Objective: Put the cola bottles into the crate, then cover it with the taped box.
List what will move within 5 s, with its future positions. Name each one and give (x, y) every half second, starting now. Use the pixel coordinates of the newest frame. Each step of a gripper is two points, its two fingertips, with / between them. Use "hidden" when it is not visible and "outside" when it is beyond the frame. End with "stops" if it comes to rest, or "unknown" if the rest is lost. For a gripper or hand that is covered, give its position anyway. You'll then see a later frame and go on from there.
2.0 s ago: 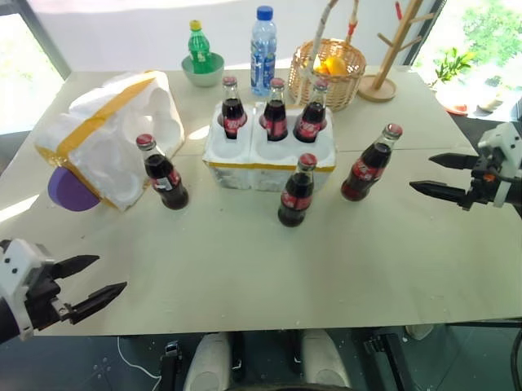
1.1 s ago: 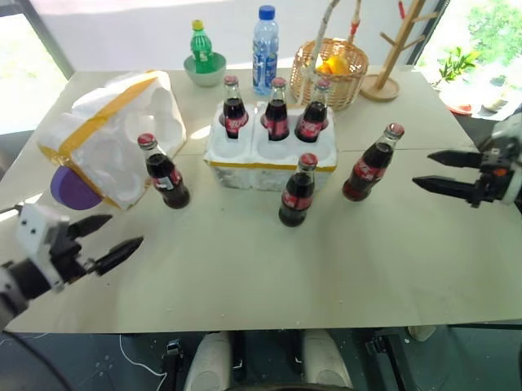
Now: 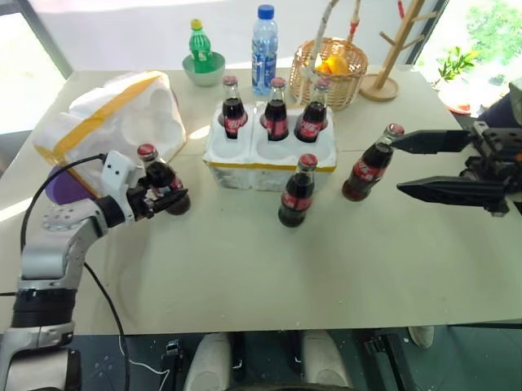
cola bottle with barcode label: (166, 182) (185, 162) (223, 112) (232, 127) (227, 132) stops
glass cola bottle: (298, 193) (298, 193) (298, 193) (298, 193) (298, 193) (297, 187) (292, 168) (277, 131) (272, 129) (274, 133) (274, 134)
left gripper: (167, 178)/(188, 190) (192, 154)/(212, 177) (225, 112)/(242, 128) (220, 118)/(236, 144) (198, 148)/(206, 183) (209, 177)/(217, 215) (207, 168)/(218, 205) (200, 163)/(214, 199) (203, 159)/(217, 195) (218, 151)/(228, 188) (236, 151)/(242, 189)
right gripper: (389, 144)/(396, 186) (373, 155)/(377, 197) (354, 172)/(349, 212) (349, 174)/(335, 206) (326, 188)/(305, 211) (300, 190)/(278, 207) (281, 177)/(261, 192) (270, 143)/(253, 155) (274, 125)/(253, 143) (326, 146)/(303, 165) (392, 187)/(357, 194)

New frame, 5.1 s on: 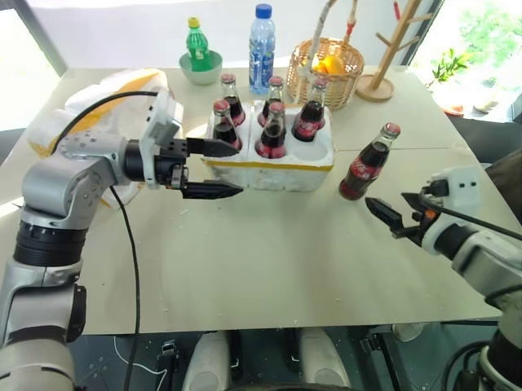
glass cola bottle: (369, 165) (356, 150) (340, 132) (325, 113) (313, 131) (314, 137) (314, 137) (314, 137) (314, 137) (314, 137) hidden
white foam box with yellow tape: (113, 138) (113, 138) (113, 138) (113, 138) (113, 138) (113, 138) (113, 138) (115, 133) (120, 104) (128, 0) (185, 43)
left gripper: (239, 152)/(244, 189) (234, 150)/(241, 189) (226, 149)/(236, 187) (219, 147)/(231, 186) (206, 148)/(219, 187) (64, 156)/(94, 195) (40, 173)/(63, 199) (80, 171)/(98, 196) (86, 144)/(94, 156) (98, 31)/(106, 41) (127, 63)/(132, 81)
right gripper: (400, 193)/(365, 198) (375, 162)/(345, 168) (346, 134)/(319, 145) (318, 106)/(293, 121) (315, 125)/(286, 142) (368, 112)/(343, 141) (342, 76)/(351, 133) (346, 101)/(335, 146) (350, 123)/(337, 161) (360, 125)/(343, 158) (373, 134)/(353, 163)

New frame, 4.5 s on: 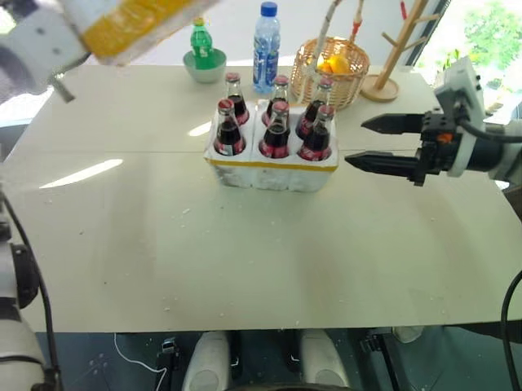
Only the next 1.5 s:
white foam box with yellow tape: (128, 0) (185, 43) (242, 86) (277, 112)
left gripper: (98, 31)/(106, 41) (127, 63)/(132, 81) (156, 95)/(157, 121) (162, 132)/(164, 163)
right gripper: (360, 125)/(343, 158) (373, 134)/(353, 163) (386, 143)/(363, 168) (394, 156)/(370, 178)

